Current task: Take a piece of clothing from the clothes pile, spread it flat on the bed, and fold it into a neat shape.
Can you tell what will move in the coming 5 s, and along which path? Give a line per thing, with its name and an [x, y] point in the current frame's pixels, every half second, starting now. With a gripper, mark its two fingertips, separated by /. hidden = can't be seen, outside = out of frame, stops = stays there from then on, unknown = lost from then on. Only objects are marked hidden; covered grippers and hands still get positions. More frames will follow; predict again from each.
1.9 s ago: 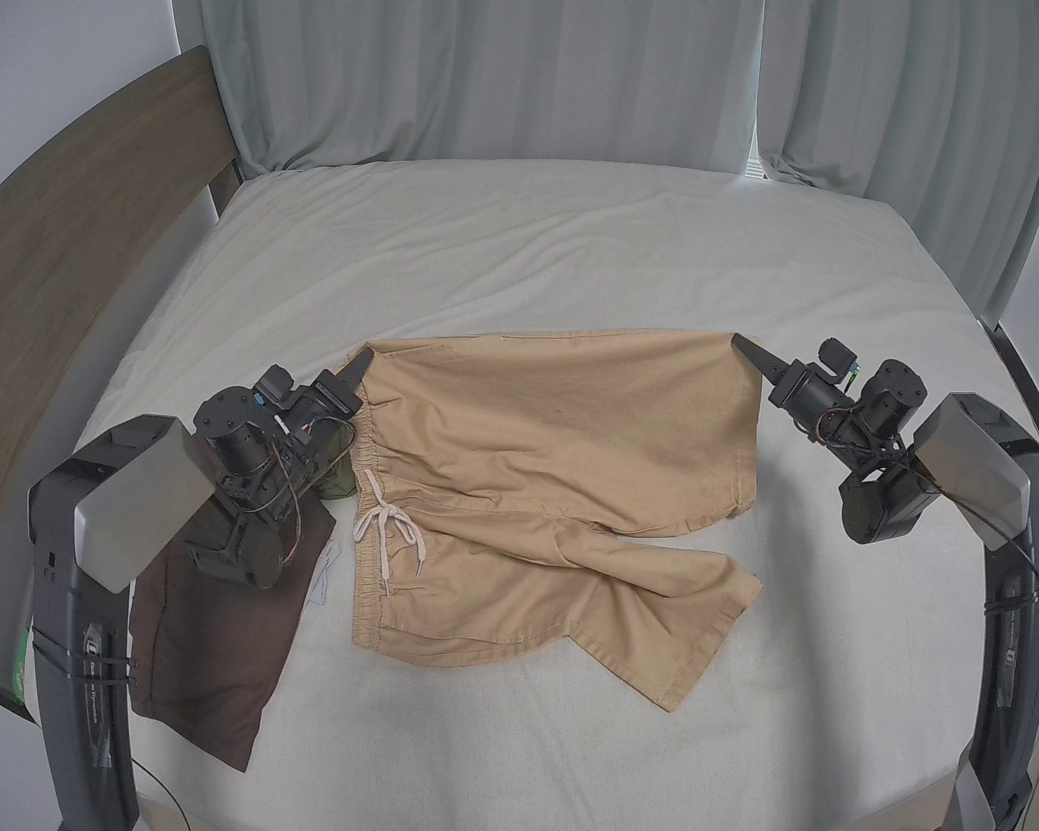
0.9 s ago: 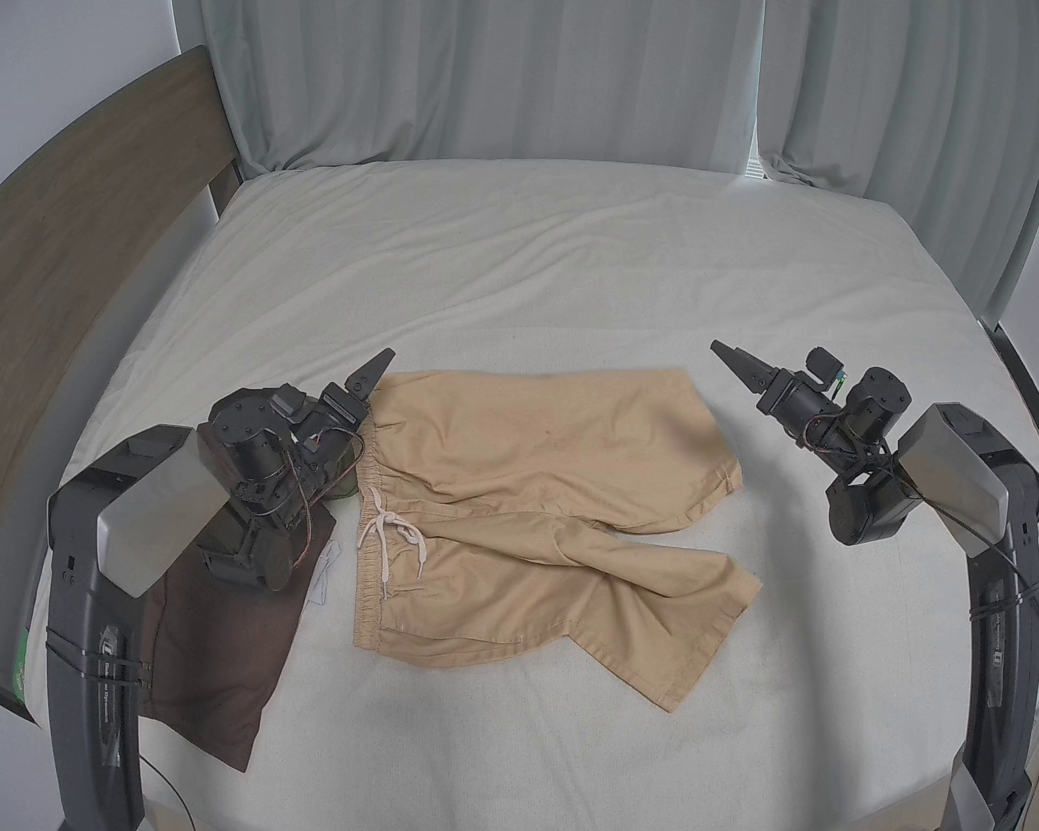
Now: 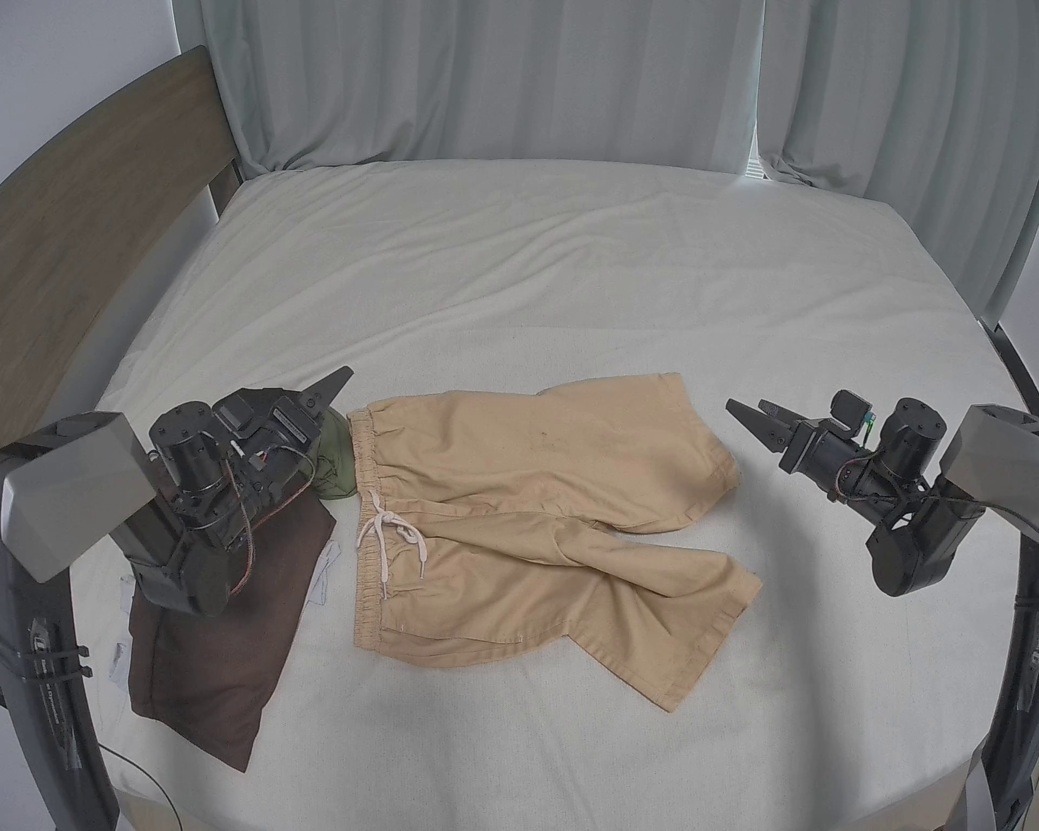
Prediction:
robot's left gripper: [323, 419]/[351, 376] [299, 452]/[341, 432] [293, 471]/[347, 482] [295, 479]/[348, 493] [297, 483]/[350, 497] [297, 482]/[350, 497] [299, 482]/[353, 497] [301, 484]/[355, 499] stops
robot's right gripper: [731, 402]/[762, 402] [757, 431]/[786, 429] [769, 458]/[797, 456] [752, 491]/[782, 503] [742, 537]/[773, 554] [728, 570]/[762, 586] [710, 587]/[744, 601] [719, 549]/[751, 564] [726, 541]/[752, 554] [743, 519]/[745, 520] [735, 492]/[736, 493]

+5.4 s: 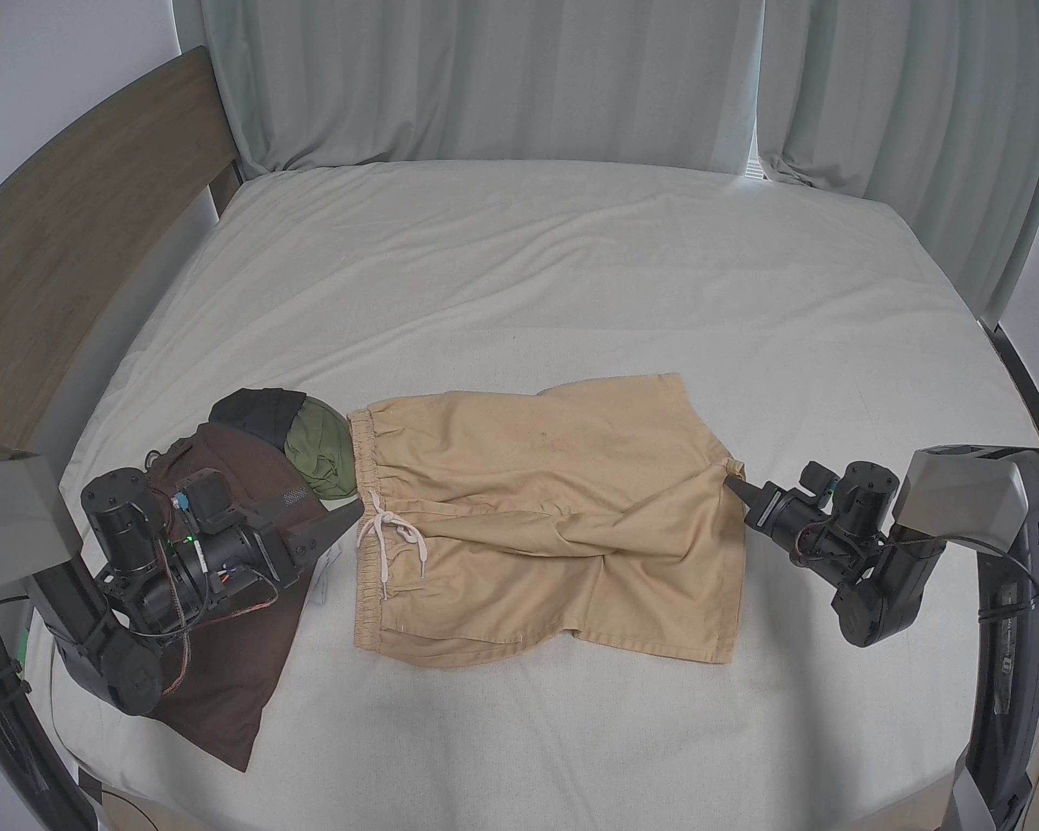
robot's left gripper: [307, 492]/[360, 508] [311, 498]/[365, 515] [311, 500]/[365, 518] [309, 512]/[364, 530] [318, 549]/[371, 564] [336, 588]/[386, 594] [345, 620]/[394, 625] [353, 629]/[403, 634] [384, 638]/[388, 638] stops
robot's right gripper: [729, 477]/[731, 478] [729, 476]/[731, 477] [722, 459]/[761, 479] [697, 525]/[737, 523] [699, 540]/[737, 531] [701, 536]/[738, 528] [701, 535]/[740, 528] [701, 536]/[739, 529] [701, 542]/[739, 535] [712, 610]/[756, 590] [710, 632]/[753, 617]

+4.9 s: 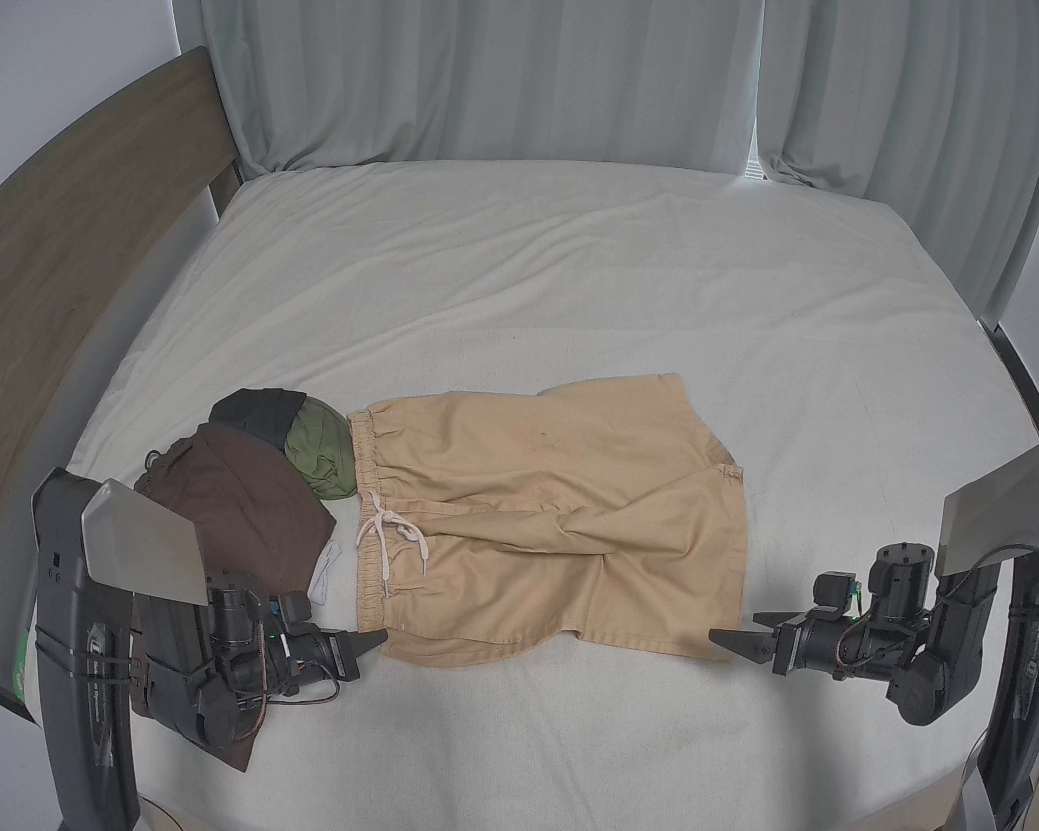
khaki drawstring shorts: [549, 519] [549, 519] [549, 519] [549, 519] [550, 536] [551, 552] [552, 562] stops
robot's left gripper: [382, 635]/[386, 636] [382, 635]/[386, 636] [381, 635]/[385, 636] [381, 636]/[385, 636] [369, 642]/[373, 642] [350, 669]/[354, 670] [348, 678]/[352, 679] [330, 670]/[377, 682] [350, 677]/[359, 680] stops
robot's right gripper: [712, 631]/[755, 615] [704, 642]/[747, 630] [692, 642]/[733, 637] [714, 637]/[716, 637] [731, 658]/[734, 657] [749, 679]/[751, 678] [752, 681]/[756, 680] [728, 690]/[774, 669] [726, 690]/[772, 668] [723, 691]/[767, 669] [741, 688]/[745, 686]

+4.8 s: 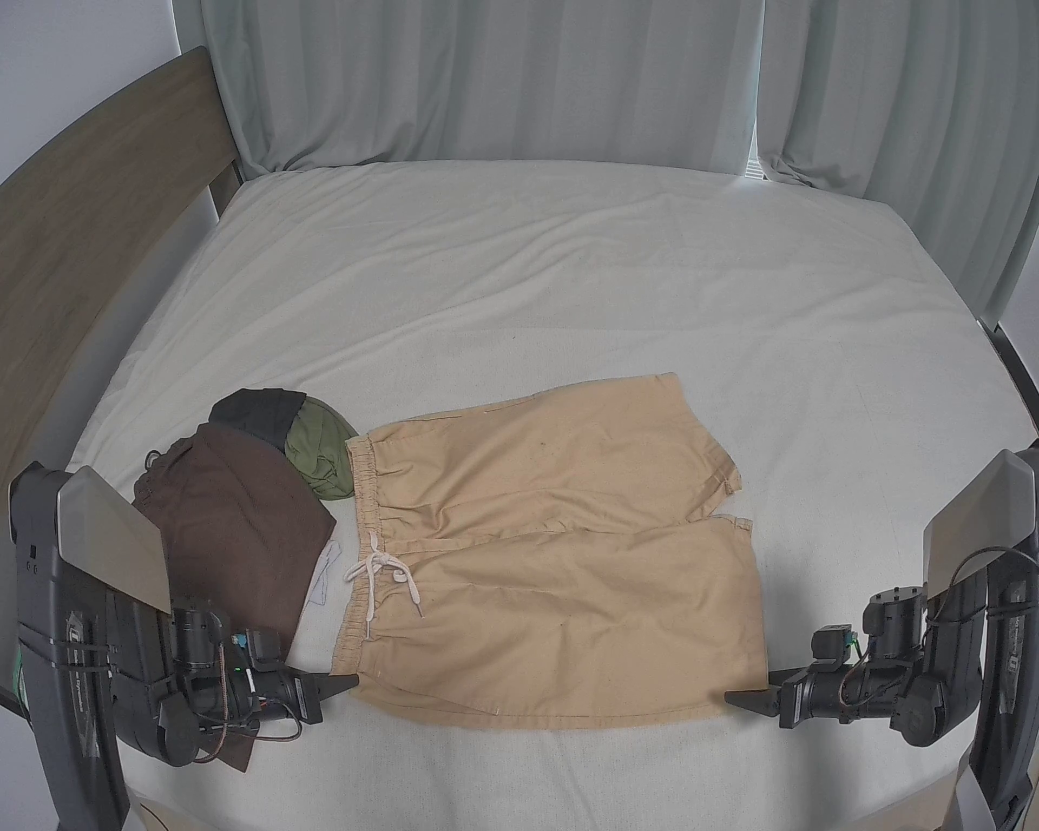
khaki drawstring shorts: [552, 563] [552, 563] [550, 574] [549, 580] [549, 580] [549, 575] [549, 567] [548, 558] [547, 550] [547, 542] [547, 539]
robot's left gripper: [353, 681]/[357, 682] [355, 684]/[358, 685] [347, 700]/[351, 701] [339, 718]/[342, 720] [343, 697]/[347, 699] [346, 677]/[349, 679] [345, 661]/[348, 663] [344, 637]/[347, 638] [340, 616]/[343, 617] [337, 607]/[340, 608] [336, 605]/[339, 605]
robot's right gripper: [726, 694]/[760, 677] [743, 690]/[745, 689] [750, 706]/[753, 704] [751, 706]/[753, 705] [753, 692]/[755, 691] [758, 669]/[760, 667] [760, 640]/[762, 638] [768, 616]/[770, 615] [777, 598]/[779, 597] [784, 590]/[786, 588] [787, 586]/[789, 584]

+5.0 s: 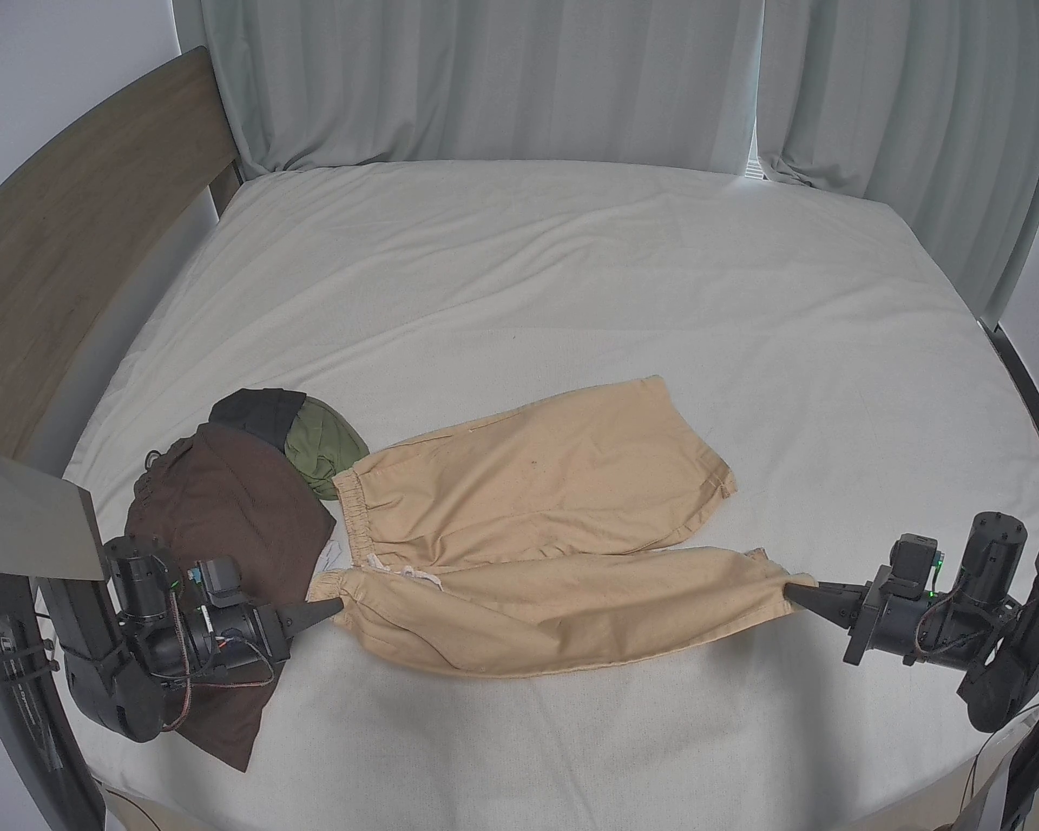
khaki drawstring shorts: [547, 539] [545, 531] [543, 516] [542, 502] [547, 492] stops
robot's left gripper: [336, 605]/[339, 605] [332, 600]/[335, 600] [328, 586]/[331, 587] [327, 577]/[330, 577] [323, 560]/[326, 559] [326, 548]/[329, 547] [340, 529]/[343, 527] [346, 521]/[350, 519] [350, 523]/[356, 520] [311, 502]/[347, 469] [305, 482]/[338, 446]
robot's right gripper: [787, 586]/[789, 584] [787, 569]/[788, 567] [772, 525]/[774, 523] [766, 475]/[767, 474] [756, 435]/[757, 434] [741, 415]/[743, 415] [727, 401]/[728, 401] [712, 396]/[714, 397] [707, 401]/[709, 401] [693, 399]/[719, 403] [695, 406]/[723, 409]

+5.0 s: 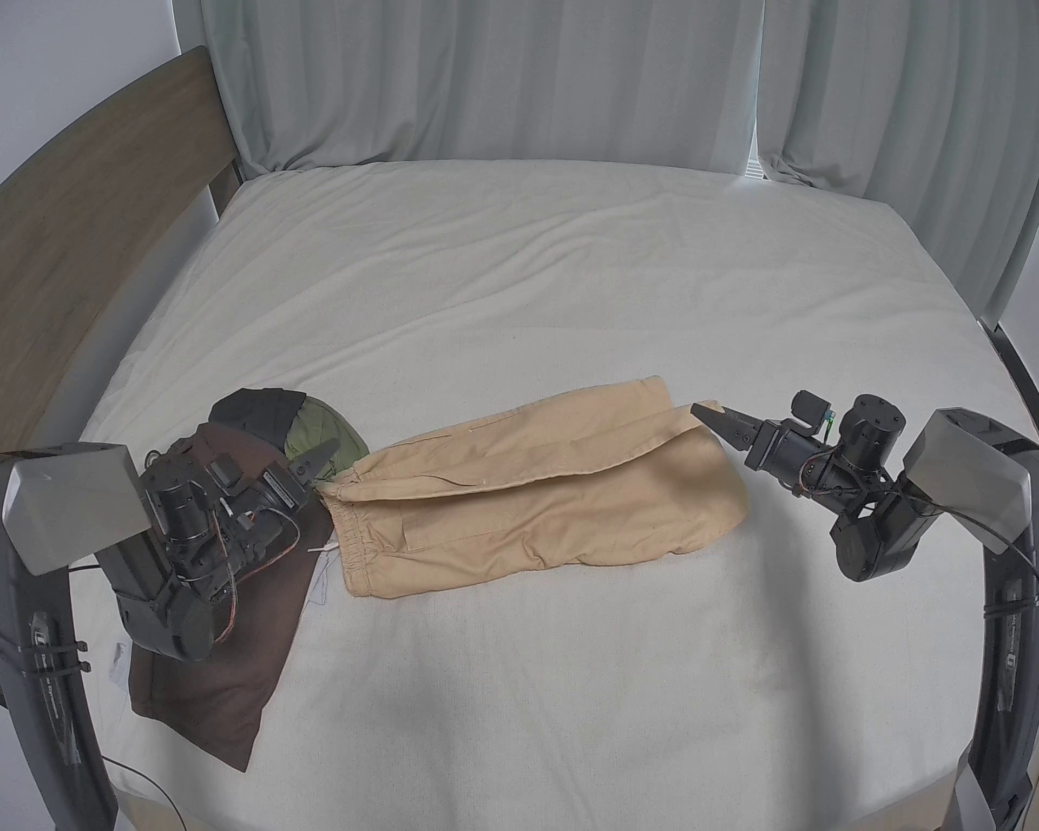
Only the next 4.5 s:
robot's left gripper: [305, 482]/[338, 446] [332, 482]/[361, 440] [371, 529]/[404, 491] [385, 495]/[418, 459] [360, 456]/[388, 418] [347, 460]/[376, 419] [335, 452]/[365, 409] [329, 450]/[368, 414] stops
robot's right gripper: [695, 406]/[723, 409] [694, 402]/[721, 404] [696, 400]/[723, 402] [698, 395]/[725, 397] [730, 390]/[757, 390] [709, 418]/[738, 412] [684, 434]/[714, 427] [669, 479]/[700, 472] [676, 547]/[709, 537] [654, 562]/[690, 552]

